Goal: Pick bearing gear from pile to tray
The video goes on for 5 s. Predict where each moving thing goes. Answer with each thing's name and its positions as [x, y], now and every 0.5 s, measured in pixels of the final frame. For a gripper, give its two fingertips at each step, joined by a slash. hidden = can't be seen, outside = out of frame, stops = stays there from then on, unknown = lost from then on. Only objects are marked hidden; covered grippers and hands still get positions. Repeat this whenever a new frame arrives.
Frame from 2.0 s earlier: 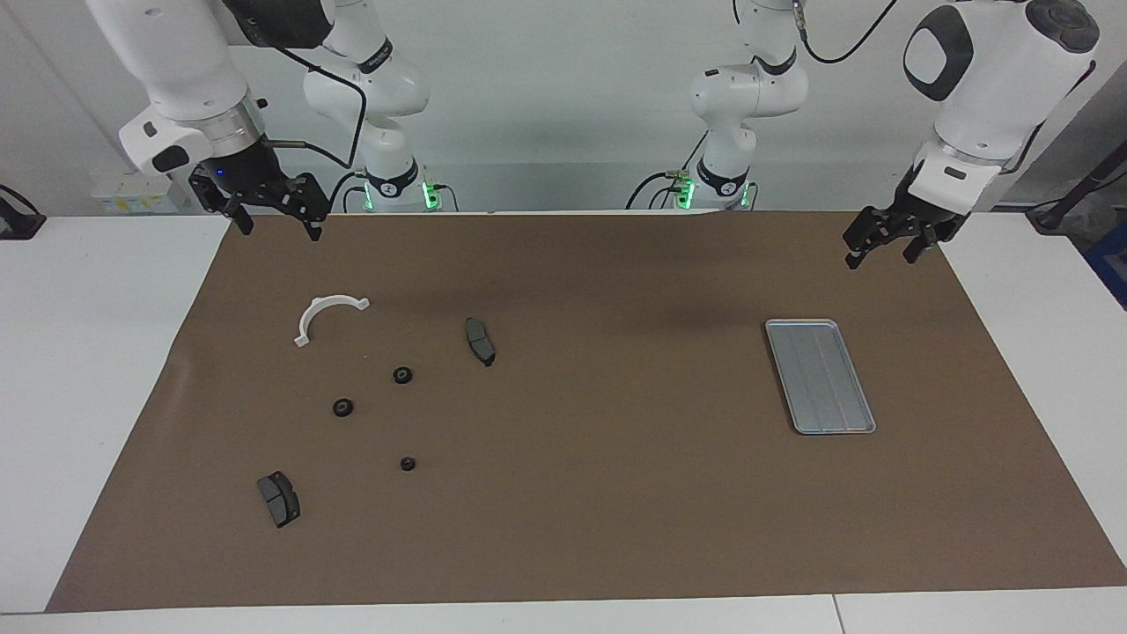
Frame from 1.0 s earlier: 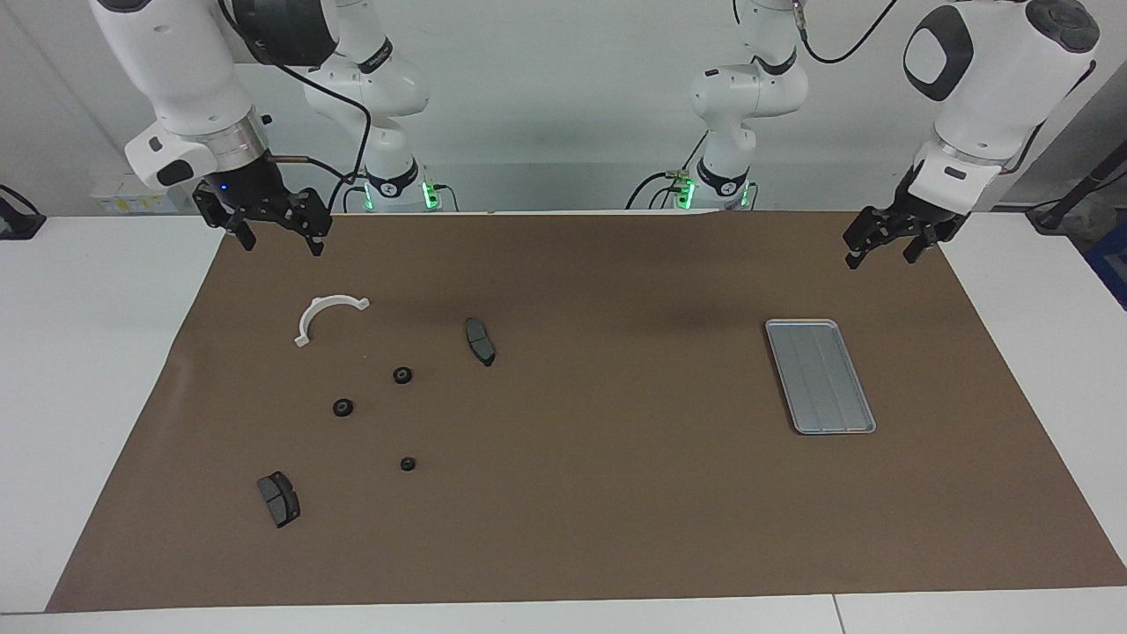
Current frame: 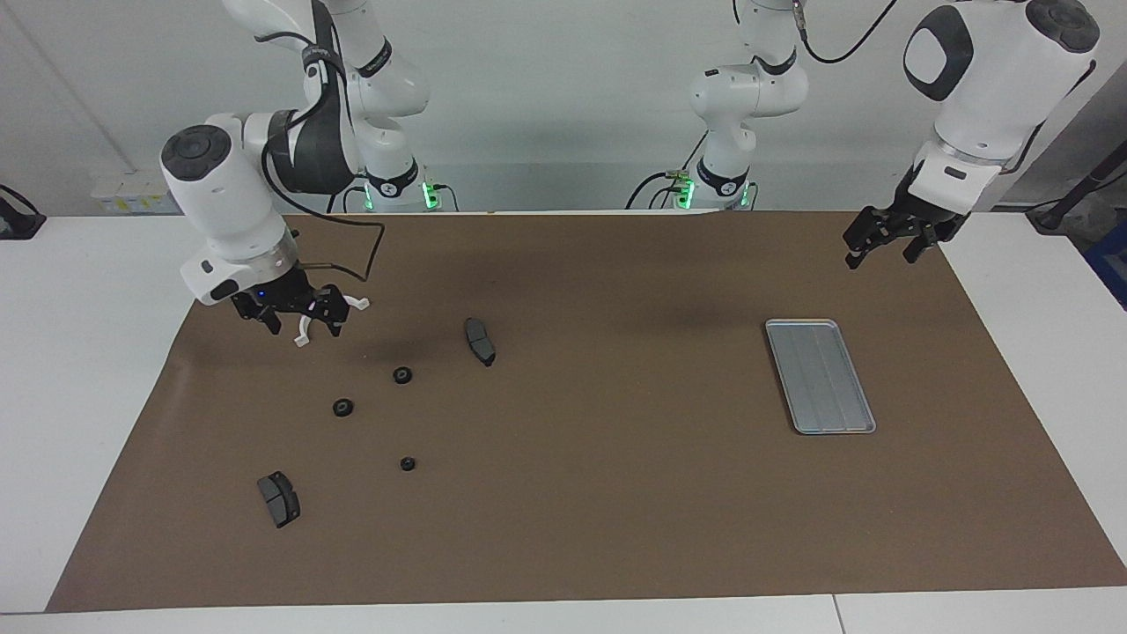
black bearing gear: [342, 407] [342, 407] [342, 407] [342, 407] [342, 407] [370, 407] [436, 397] [552, 377] [591, 358] stops
robot's left gripper: [856, 263]/[909, 257] [856, 263]/[909, 257] [856, 263]/[909, 257] [854, 263]/[908, 257] [846, 262]/[901, 259] [847, 259]/[904, 259] [853, 259]/[910, 258] [856, 259]/[913, 258] [856, 261]/[913, 260] [846, 268]/[901, 267] [784, 298]/[838, 297]
robot's right gripper: [280, 355]/[334, 357] [293, 392]/[345, 392] [307, 406]/[354, 406] [324, 408]/[357, 408] [330, 409]/[349, 409] [380, 407]/[399, 408] [483, 385]/[501, 386] [558, 376]/[576, 378] [581, 359]/[599, 361] [551, 361]/[597, 368] [463, 362]/[511, 369]

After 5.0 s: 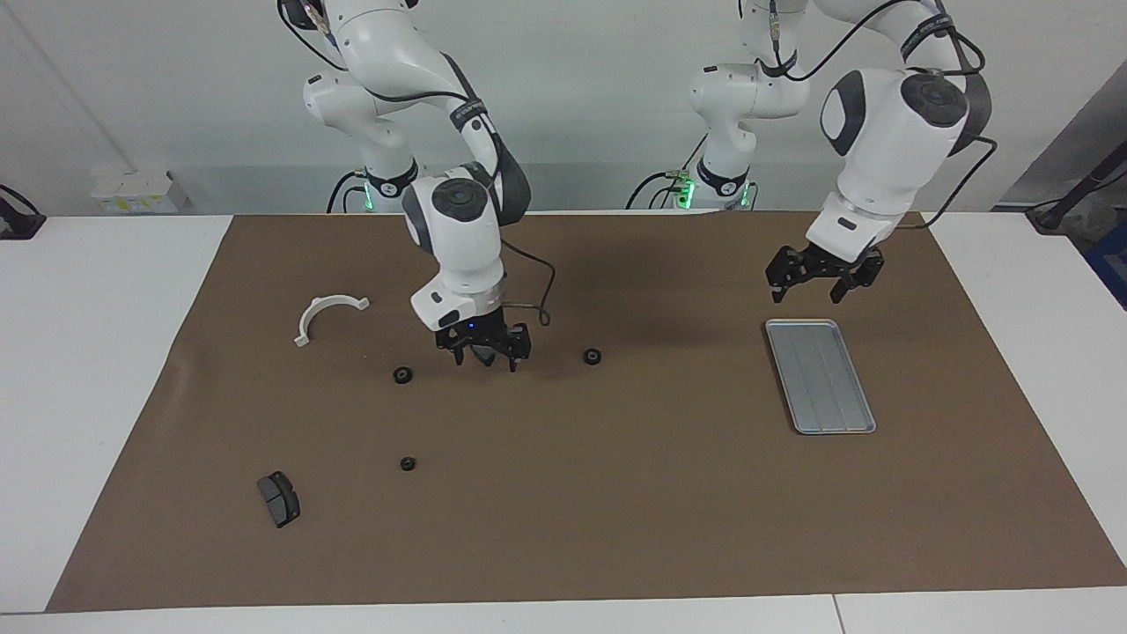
black bearing gear: [592, 356] [592, 356] [592, 356] [592, 356] [592, 356] [592, 356] [592, 356] [593, 356] [601, 358] [649, 368] [713, 370]
black bearing gear: [402, 375] [402, 375] [402, 375] [402, 375] [402, 375] [402, 375] [402, 377] [414, 378] [458, 370] [515, 360] [559, 358]
robot's left gripper: [788, 296]/[843, 296] [702, 325]/[753, 322] [622, 353]/[670, 353] [577, 350]/[624, 351] [570, 349]/[616, 351] [571, 355]/[615, 356] [577, 359]/[610, 360] [583, 361]/[604, 361] [585, 360]/[602, 361] [639, 376]/[656, 374] [741, 368]/[759, 367]
robot's right gripper: [467, 363]/[516, 369] [392, 365]/[441, 367] [381, 368]/[424, 368] [376, 370]/[414, 372] [378, 377]/[412, 379] [387, 380]/[404, 381] [387, 385]/[405, 386] [391, 384]/[410, 385] [449, 374]/[467, 375] [494, 364]/[512, 365] [569, 364]/[587, 366]

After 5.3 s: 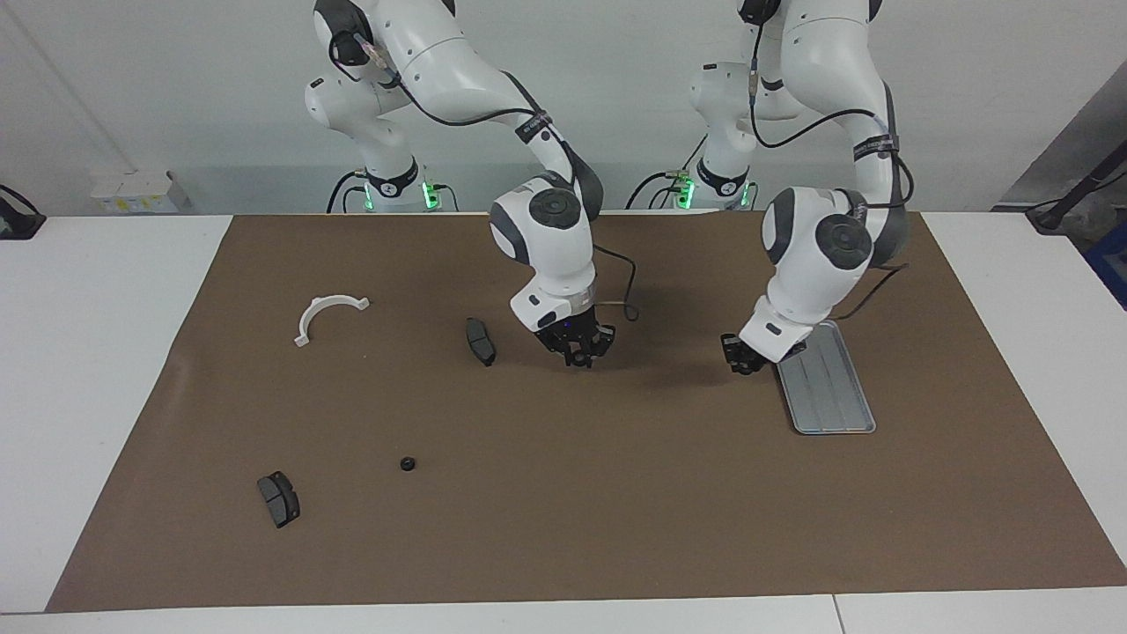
black bearing gear: [743, 366] [801, 354] stops
black bearing gear: [579, 359] [590, 356] [590, 356] [590, 356] [590, 356] [590, 356] [590, 356] [590, 356] [590, 356] [591, 355] [649, 348]
small black bearing gear: [407, 463] [407, 463] [407, 463] [407, 463] [407, 463] [407, 463] [407, 463] [414, 464] [420, 462] [428, 443] [488, 397]
robot's left gripper: [781, 357]/[799, 358] [796, 358]/[813, 359] [788, 355]/[826, 357] [731, 355]/[769, 354] [633, 349]/[670, 345] [576, 363]/[612, 357] [563, 358]/[598, 352] [569, 360]/[602, 354] [578, 358]/[604, 353] [582, 355]/[598, 351] [631, 368]/[648, 364]
robot's right gripper: [579, 359]/[596, 361] [566, 359]/[605, 365] [474, 399]/[522, 410] [408, 421]/[454, 436] [377, 437]/[420, 453] [383, 450]/[415, 462] [390, 457]/[417, 466] [397, 460]/[413, 465] [411, 459]/[423, 463] [420, 424]/[433, 427] [489, 389]/[502, 391]

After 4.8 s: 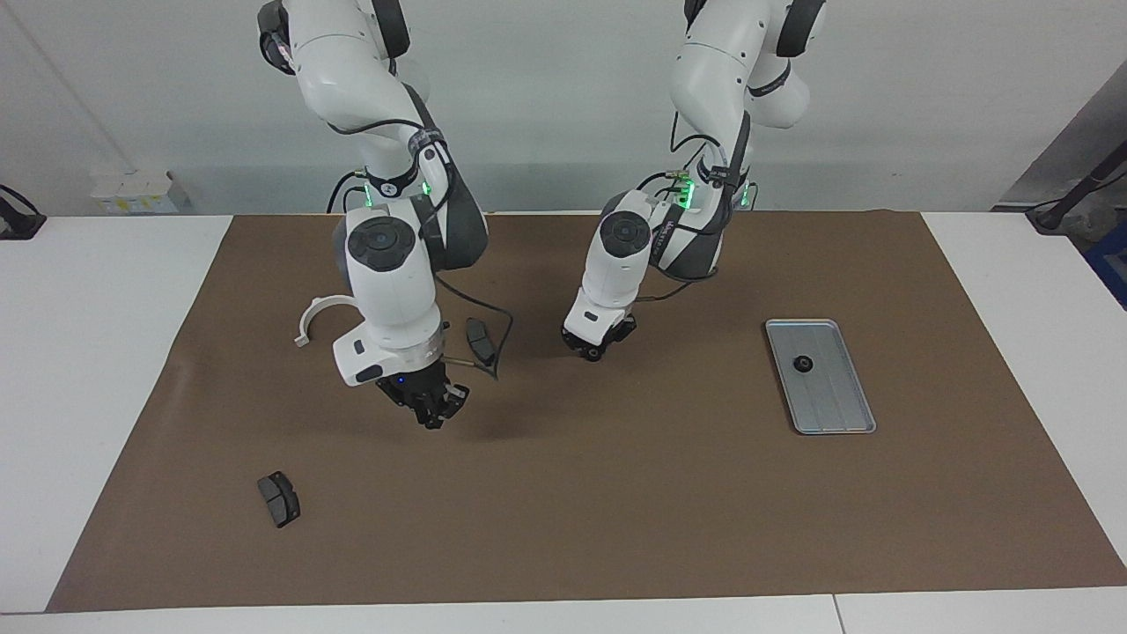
black bearing gear: [592, 354] [714, 341] [786, 292] [819, 309] [841, 337] [824, 354] stops
small black bearing gear: [433, 423] [550, 368] [583, 356] stops
robot's left gripper: [592, 362]/[609, 358] [698, 345]/[716, 343] [778, 288]/[797, 290] [809, 302]/[828, 303] [837, 333]/[854, 333] [817, 347]/[839, 348] [798, 346]/[839, 348] [710, 351]/[746, 346] [620, 350]/[654, 344] [584, 366]/[618, 361] [572, 369]/[604, 364]
robot's right gripper: [446, 404]/[459, 407] [534, 370]/[547, 372] [573, 356]/[585, 358] [559, 354]/[595, 360] [496, 372]/[546, 381] [385, 347]/[442, 357] [320, 294]/[383, 302] [275, 245]/[340, 252] [243, 225]/[307, 232] [242, 217]/[306, 223] [244, 217]/[308, 222]

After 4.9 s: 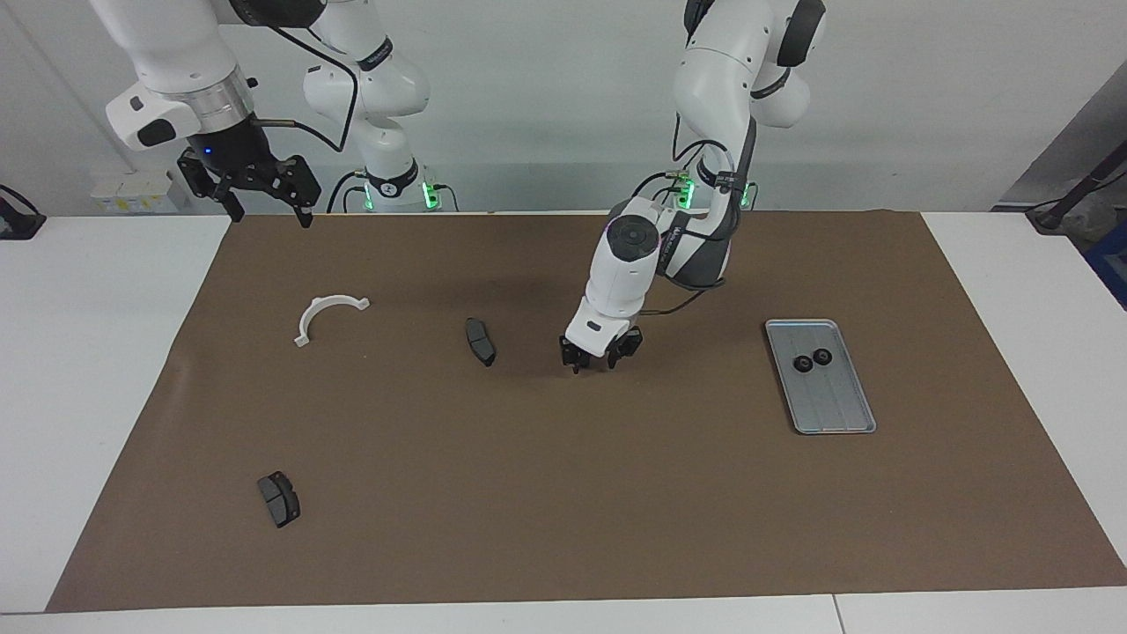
small black bearing gear: [583, 361] [583, 361] [583, 361] [583, 361] [584, 363] [636, 373] [732, 362] [791, 354] [788, 347] [804, 359] [823, 382]
robot's left gripper: [574, 371]/[606, 366] [567, 363]/[595, 359] [570, 363]/[592, 360] [574, 364]/[589, 361] [579, 365]/[590, 363] [634, 375]/[646, 372] [723, 364]/[736, 363] [787, 353]/[799, 354] [785, 347]/[797, 348] [800, 353]/[813, 354] [820, 381]/[833, 382]

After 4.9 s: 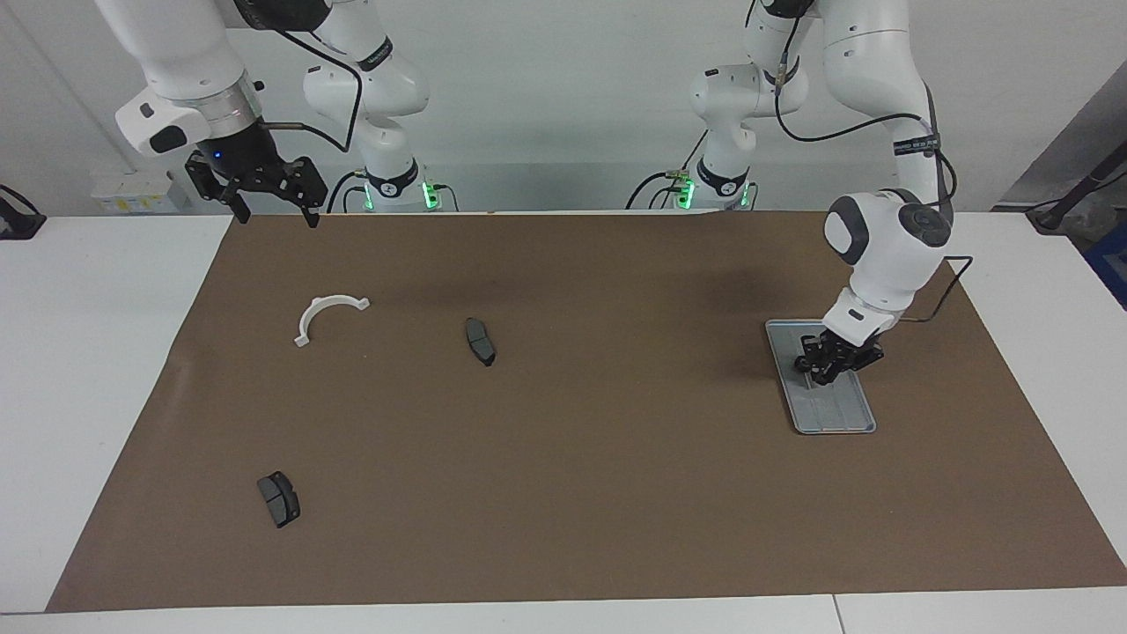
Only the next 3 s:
small black bearing gear: [821, 379] [831, 396] stops
robot's left gripper: [817, 378]/[829, 378] [828, 395]/[841, 396] [833, 390]/[867, 393] [863, 339]/[918, 345] [874, 300]/[930, 304] [876, 274]/[936, 279] [872, 257]/[933, 262]

